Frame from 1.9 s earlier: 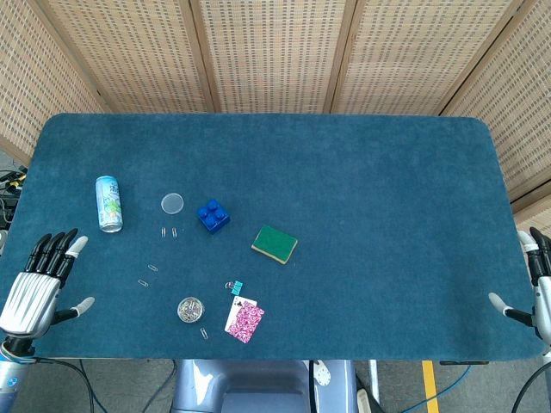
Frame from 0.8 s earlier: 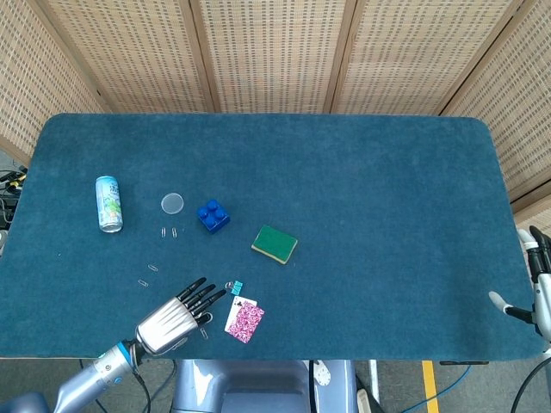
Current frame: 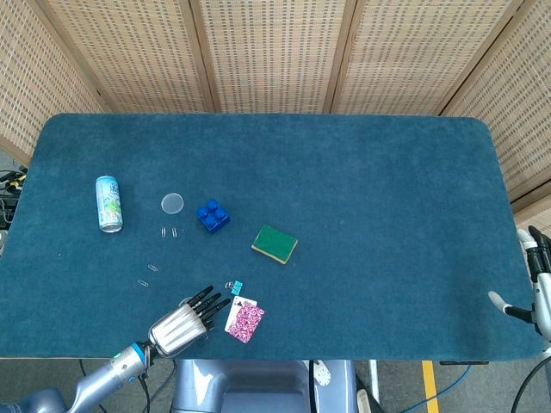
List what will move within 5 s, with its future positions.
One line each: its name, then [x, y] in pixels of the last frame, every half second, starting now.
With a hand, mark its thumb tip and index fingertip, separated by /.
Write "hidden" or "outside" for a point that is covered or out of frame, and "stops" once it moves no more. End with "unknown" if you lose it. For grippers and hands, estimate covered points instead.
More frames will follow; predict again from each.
silver paper clip: [204, 333] hidden hidden hidden hidden hidden hidden hidden hidden [190, 310] [190, 310]
left robot hand: [198, 338]/[208, 331] [202, 336]/[210, 331] [204, 335]/[210, 332] [205, 334]/[209, 332] [204, 333]/[209, 331] [203, 330]/[208, 328] [191, 315]/[196, 311] [184, 310]/[189, 306] [185, 311]/[195, 301] [174, 300]/[189, 283] [149, 284]/[159, 268]

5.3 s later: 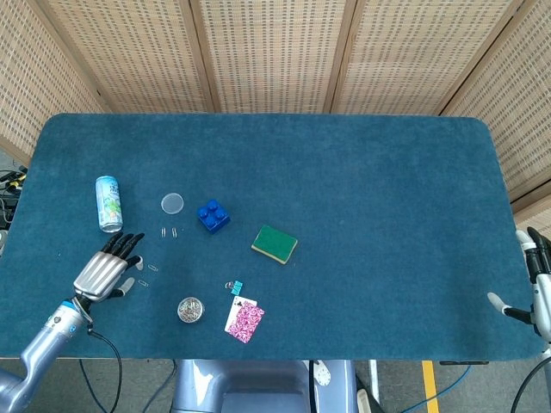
silver paper clip: [143, 282] [143, 282] [143, 282] [143, 282] [143, 282] [143, 282] [143, 284] [143, 284] [155, 292] [177, 307] [184, 309]
left robot hand: [133, 280]/[139, 268] [136, 285]/[142, 274] [138, 287]/[142, 277] [140, 288]/[144, 279] [142, 288]/[145, 280] [143, 287]/[145, 281] [142, 286]/[144, 282] [142, 286]/[142, 283] [154, 293]/[154, 290] [175, 309]/[177, 305] [181, 311]/[184, 307]

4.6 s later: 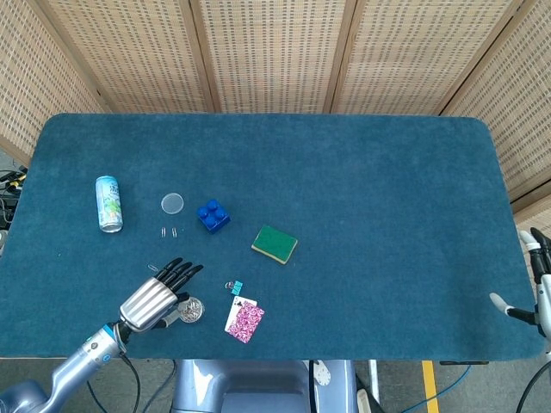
left robot hand: [179, 312]/[182, 308] [182, 311]/[185, 306] [182, 311]/[192, 297] [155, 273]/[161, 261] [156, 267]/[160, 256] [149, 270]/[152, 261] [151, 271]/[155, 263] stops

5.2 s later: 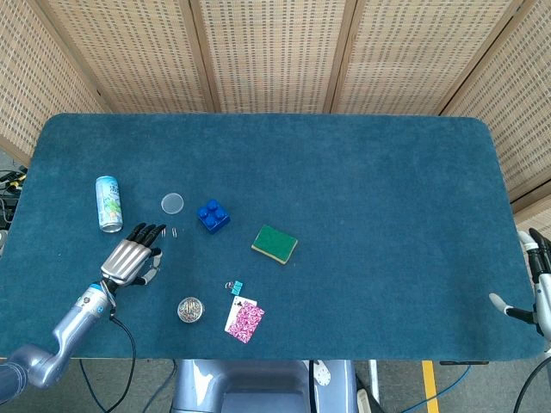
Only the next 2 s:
silver paper clip: [155, 268] [167, 276] [178, 291] [183, 309] [187, 310]
left robot hand: [155, 269]/[156, 266] [166, 278]/[167, 274] [176, 293]/[179, 289] [180, 310]/[183, 306] [183, 311]/[190, 303]

